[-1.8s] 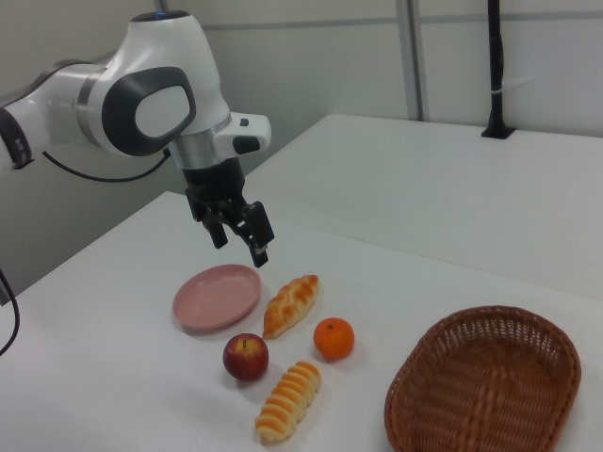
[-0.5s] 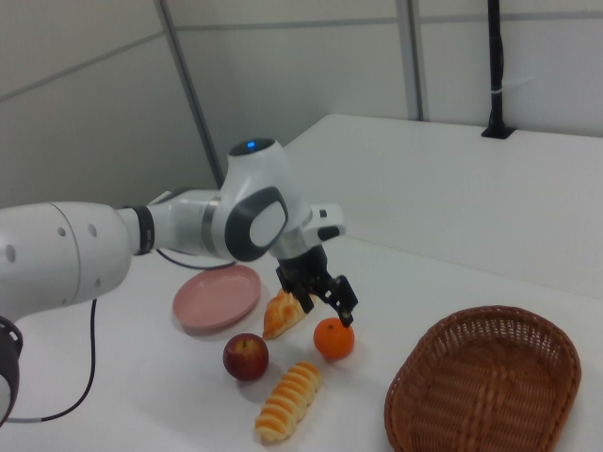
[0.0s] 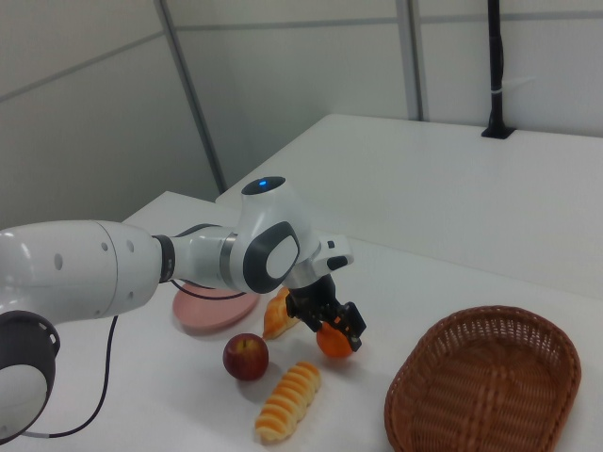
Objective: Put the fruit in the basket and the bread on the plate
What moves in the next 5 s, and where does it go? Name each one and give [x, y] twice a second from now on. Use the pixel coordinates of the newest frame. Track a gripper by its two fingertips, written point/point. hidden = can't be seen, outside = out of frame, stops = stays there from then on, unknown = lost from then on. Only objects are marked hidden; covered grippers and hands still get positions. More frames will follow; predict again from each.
orange: [335, 338] [341, 337] [347, 337] [353, 336] [361, 290] [407, 334] [454, 378] [468, 388] stops
gripper: [356, 348]/[320, 337] [357, 339]/[322, 326] [344, 348]/[311, 336] [367, 347]/[339, 335] [375, 304]/[348, 288] [460, 350]/[431, 324] [480, 409]/[451, 380] [477, 379]/[442, 346] [357, 308]/[326, 288] [295, 311]/[266, 296] [304, 321]/[282, 307]

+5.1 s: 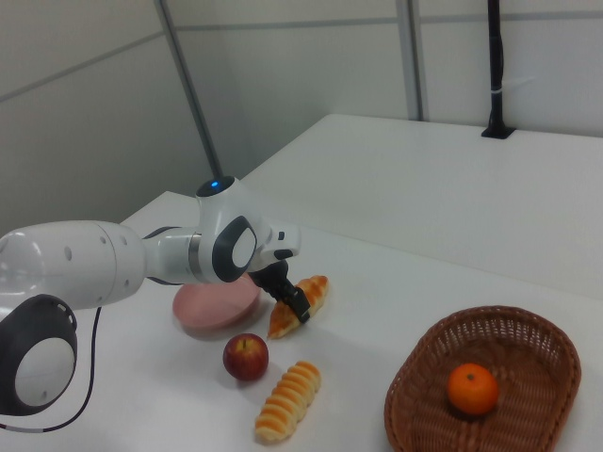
pointed braided bread: [298, 306] [259, 289] [220, 271] [230, 288] [234, 293] stops
gripper: [304, 319]/[286, 307] [282, 282]/[276, 278] [220, 278]/[216, 275] [236, 301]/[224, 295] [231, 284]/[206, 273] [231, 294]/[207, 282] [261, 326]/[223, 314] [266, 343]/[231, 328] [274, 356]/[241, 340] [268, 353]/[237, 339] [257, 347]/[227, 333]

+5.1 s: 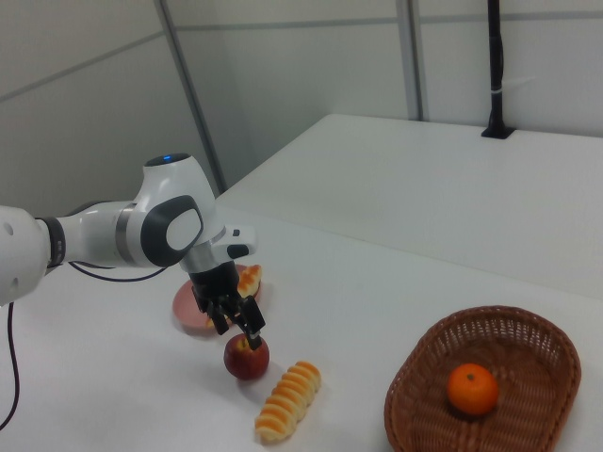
red apple: [247, 357] [246, 356] [275, 363] [346, 383] [417, 402] [460, 415] [463, 417] [467, 420] stops
ridged bread roll: [288, 401] [288, 401] [288, 401] [288, 401] [288, 401] [288, 401] [288, 401] [288, 401] [290, 398] [291, 394] [265, 359]
gripper: [256, 346]/[225, 332] [258, 361]/[227, 348] [261, 361]/[234, 348] [323, 316]/[295, 296] [453, 405]/[416, 374] [483, 423]/[437, 392] [420, 370]/[377, 344] [305, 349]/[267, 332] [314, 386]/[276, 374] [311, 399]/[288, 391] [300, 343]/[293, 339]

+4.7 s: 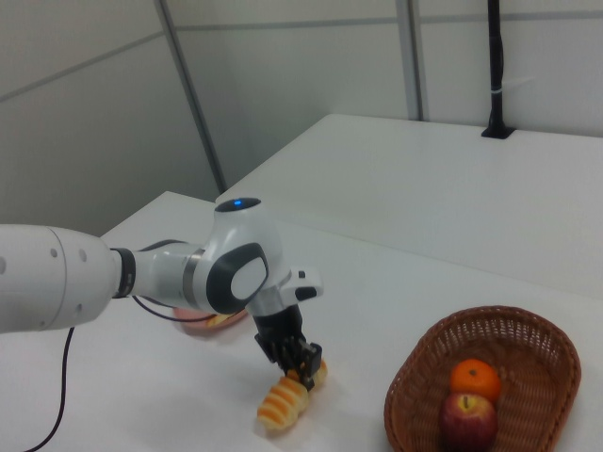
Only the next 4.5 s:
ridged bread roll: [292, 393] [250, 341] [208, 289] [207, 280] stops
gripper: [309, 391]/[293, 384] [285, 312]/[280, 309] [211, 274]/[207, 272] [222, 277]/[218, 275] [215, 274]/[201, 268] [194, 255]/[172, 244] [234, 254]/[206, 240] [251, 276]/[218, 257] [262, 290]/[227, 268] [257, 296]/[221, 276]

